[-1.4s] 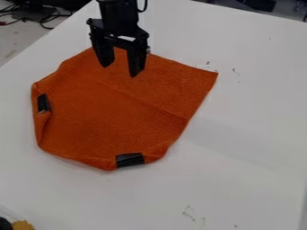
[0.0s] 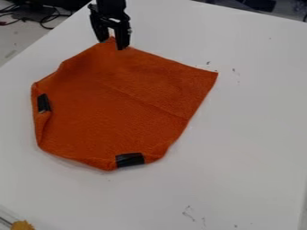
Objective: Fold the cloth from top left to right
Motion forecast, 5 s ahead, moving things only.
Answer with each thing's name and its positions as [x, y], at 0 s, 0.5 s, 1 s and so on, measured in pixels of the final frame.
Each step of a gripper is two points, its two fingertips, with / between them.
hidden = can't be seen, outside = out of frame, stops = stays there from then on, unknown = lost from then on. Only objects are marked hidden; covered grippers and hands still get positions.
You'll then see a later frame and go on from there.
black robot gripper: [103, 41]/[121, 49] [102, 50]/[121, 57] [101, 56]/[118, 61] [102, 56]/[112, 61] [103, 57]/[114, 62] [104, 57]/[120, 65] [105, 57]/[117, 64] [108, 57]/[117, 62] [112, 56]/[120, 62] [117, 56]/[123, 61] [127, 68]/[134, 73]

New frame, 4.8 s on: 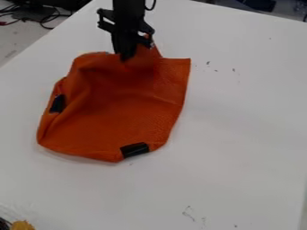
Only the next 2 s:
orange cloth: [118, 101] [118, 108] stops
black robot gripper: [119, 56]/[125, 60] [130, 80]/[137, 85] [130, 85]/[144, 94] [125, 67]/[146, 79] [120, 48]/[146, 60]

